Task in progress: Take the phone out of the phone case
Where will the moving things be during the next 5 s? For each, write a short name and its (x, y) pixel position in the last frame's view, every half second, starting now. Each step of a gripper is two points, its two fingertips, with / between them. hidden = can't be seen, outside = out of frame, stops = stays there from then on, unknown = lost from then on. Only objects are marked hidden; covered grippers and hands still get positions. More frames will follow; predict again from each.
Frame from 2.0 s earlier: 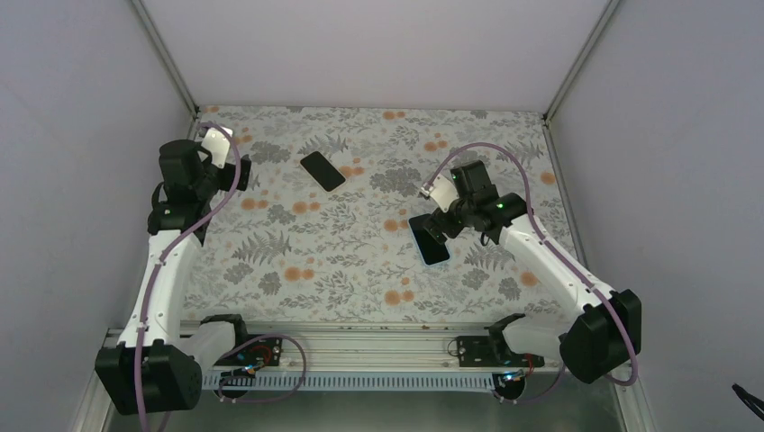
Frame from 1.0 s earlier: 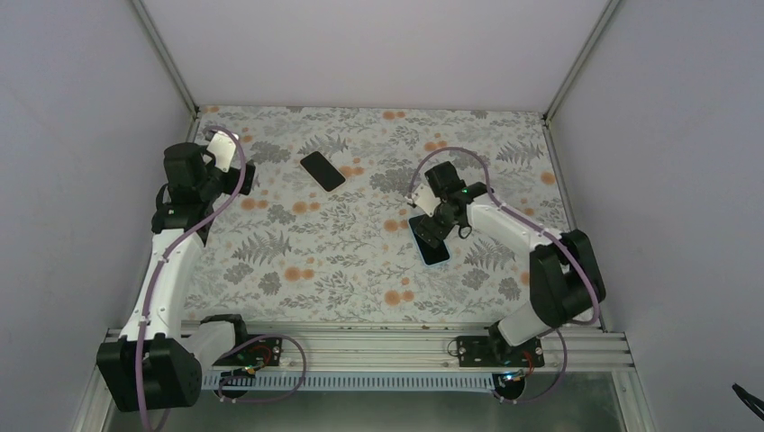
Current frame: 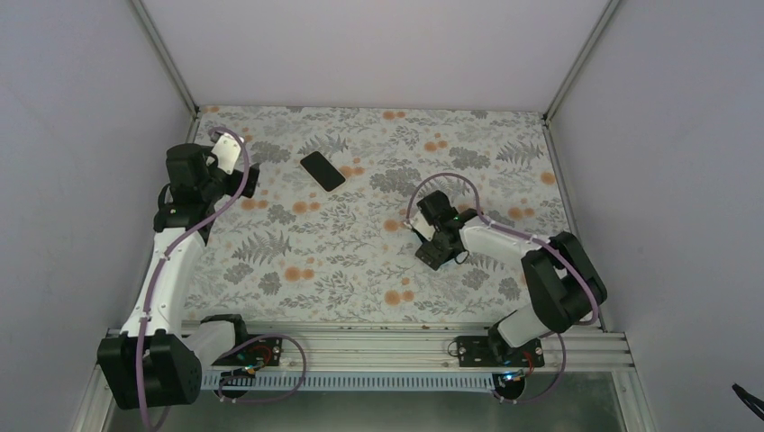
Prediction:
black phone: (430, 241) (433, 241) (432, 238) (427, 235) (408, 231) (402, 230) (403, 230) (405, 229) (407, 224) (395, 206) (380, 181)
light blue phone case: (430, 241) (433, 241) (432, 238) (427, 235) (408, 231) (402, 230) (403, 230) (405, 229) (407, 224) (395, 206) (380, 181)
robot's left gripper: (217, 149)/(257, 165) (231, 156)/(267, 174) (237, 151)/(270, 175) (270, 143)/(293, 171) (323, 153)/(334, 173) (323, 166)/(334, 183) (322, 169)/(334, 185) (316, 169)/(328, 184) (317, 170)/(328, 185) (337, 176)/(344, 188) (350, 175)/(356, 182)
robot's right gripper: (428, 257)/(450, 228) (437, 262)/(458, 237) (434, 260)/(451, 239) (431, 252)/(448, 232) (397, 210)/(409, 191) (395, 240)/(414, 211) (395, 246)/(415, 218) (402, 242)/(423, 218) (409, 239)/(423, 222) (403, 232)/(417, 210) (380, 202)/(395, 177)

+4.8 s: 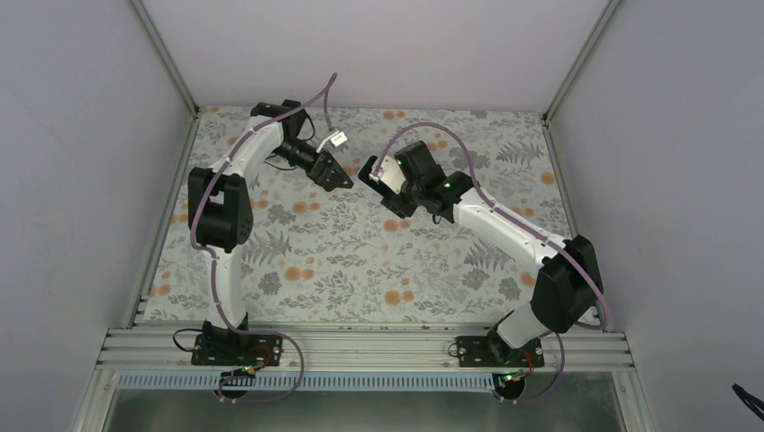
black phone: (384, 183) (371, 178) (365, 180) (368, 188) (355, 186) stops
light blue phone case: (384, 183) (371, 178) (365, 180) (368, 188) (355, 186) stops
robot's left gripper: (346, 177)/(352, 186) (355, 176)/(360, 181) (357, 183)/(359, 185) (356, 185)/(357, 186) (339, 184)/(339, 186) stops
robot's right gripper: (387, 200)/(403, 176) (372, 197)/(387, 172) (365, 198)/(379, 172) (367, 208)/(385, 171) (400, 198)/(417, 169) (389, 196)/(401, 167) (384, 199)/(396, 171) (382, 196)/(397, 170) (385, 199)/(399, 172) (386, 203)/(398, 175) (382, 197)/(394, 172)

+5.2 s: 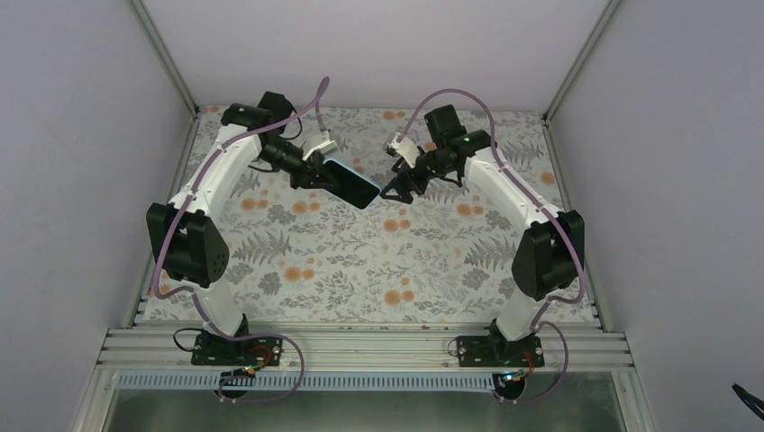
black phone: (350, 183) (346, 178) (348, 192) (349, 190) (351, 188) (352, 187) (354, 187) (357, 188) (356, 182) (357, 169) (376, 144)
light blue phone case: (350, 183) (346, 178) (348, 192) (349, 190) (351, 188) (352, 187) (354, 187) (357, 188) (356, 182) (357, 169) (376, 144)
robot's left gripper: (338, 184)/(338, 186) (335, 181)/(336, 183) (337, 195)/(337, 197) (336, 192)/(336, 194) (338, 188)/(338, 190) (337, 187)/(337, 189) (345, 190)/(345, 192) (345, 187)/(345, 190) (347, 181)/(348, 184) (341, 158)/(345, 169) (321, 108)/(333, 139)
robot's right gripper: (382, 195)/(394, 170) (380, 186)/(395, 162) (394, 157)/(413, 135) (388, 194)/(400, 164) (384, 198)/(396, 169) (383, 195)/(394, 169) (382, 191)/(394, 166) (368, 198)/(366, 174) (359, 186)/(358, 165) (355, 179)/(355, 177) (381, 163)/(381, 162)

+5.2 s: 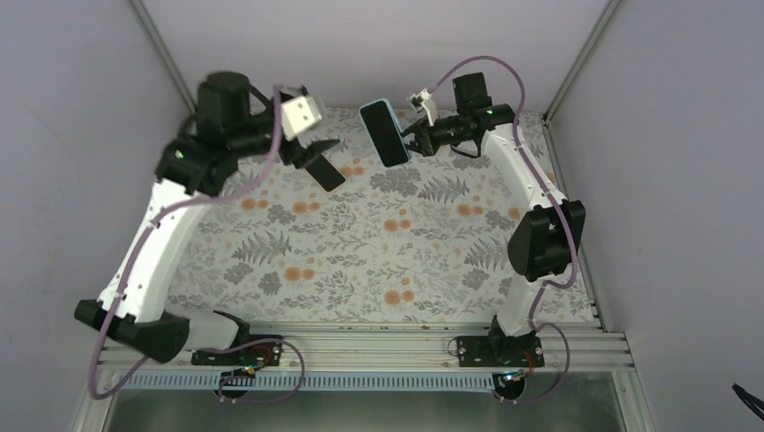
black phone: (384, 132) (396, 90) (397, 87) (397, 86) (395, 85) (394, 85) (391, 86) (389, 81) (379, 75) (373, 70) (376, 65)
light blue phone case: (384, 132) (396, 90) (397, 87) (397, 86) (395, 85) (394, 85) (392, 86) (391, 81) (381, 75) (376, 70) (378, 66)
robot's left gripper: (321, 104)/(338, 141) (369, 120)/(388, 148) (385, 92)/(408, 119) (388, 97)/(410, 124) (391, 100)/(413, 125) (387, 99)/(410, 124) (382, 97)/(406, 121) (379, 94)/(403, 116) (362, 92)/(388, 107) (363, 91)/(371, 93) (371, 89)/(372, 89)
robot's right gripper: (393, 142)/(394, 141) (403, 99)/(405, 99) (403, 98)/(405, 98) (405, 97)/(407, 96) (400, 97)/(402, 96) (400, 97)/(402, 96) (397, 97)/(399, 97) (396, 95)/(398, 94) (386, 91)/(388, 90) (377, 90)/(378, 89) (379, 88)/(380, 87)

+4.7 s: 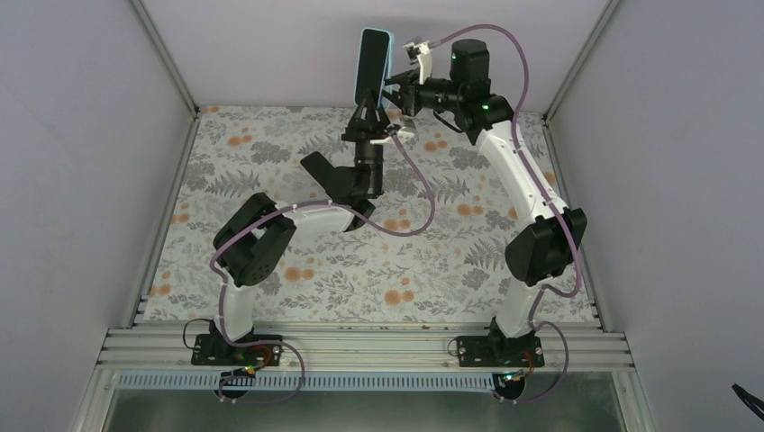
black phone: (372, 67) (368, 63) (319, 71) (264, 137) (255, 189) (265, 203) (273, 208) stops
light blue phone case: (375, 67) (392, 69) (443, 96) (445, 165) (454, 188) (464, 194) (471, 197) stops
robot's left gripper: (365, 90)/(371, 92) (368, 93)/(370, 93) (303, 74)/(306, 75) (257, 154)/(258, 155) (251, 194)/(252, 195) (268, 206)/(273, 220) (270, 152)/(287, 186) (224, 121)/(261, 147) (210, 141)/(248, 159) (209, 142)/(247, 159) (218, 147)/(253, 164)
robot's right gripper: (376, 90)/(377, 89) (381, 90)/(383, 89) (464, 109)/(466, 109) (448, 180)/(450, 180) (460, 197)/(462, 197) (490, 196)/(509, 194) (449, 150)/(483, 130) (338, 174)/(364, 154) (321, 186)/(346, 168) (325, 188)/(344, 170) (361, 215)/(374, 201)

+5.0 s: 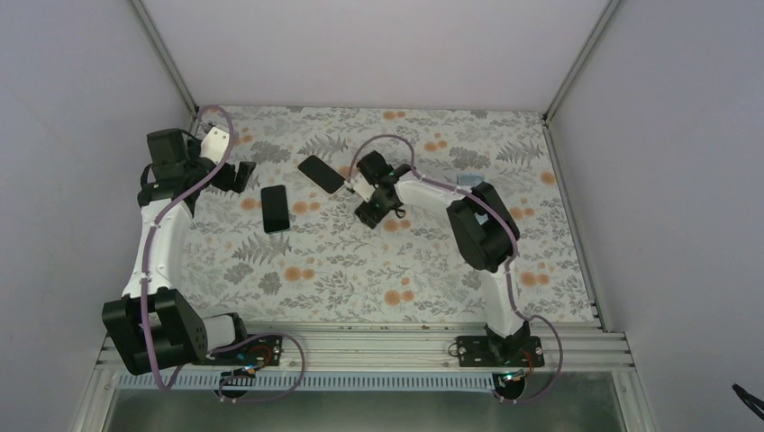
black phone with pale rim: (321, 174) (321, 174) (321, 174) (321, 175) (321, 175) (322, 177) (347, 204) (377, 237) (395, 249) (396, 249) (391, 241)
robot's left gripper: (218, 147)/(254, 165) (220, 148)/(254, 165) (218, 153)/(253, 170) (219, 156)/(253, 172) (220, 155)/(254, 171) (220, 155)/(254, 171) (225, 160)/(258, 177) (267, 154)/(293, 177) (299, 162)/(320, 185) stops
robot's right gripper: (362, 221)/(379, 203) (345, 206)/(367, 183) (328, 196)/(348, 174) (326, 197)/(346, 175) (324, 195)/(343, 175) (326, 196)/(343, 178) (352, 225)/(369, 206) (388, 264)/(402, 243) (410, 269)/(425, 240) (413, 266)/(428, 235) (416, 254)/(434, 223)

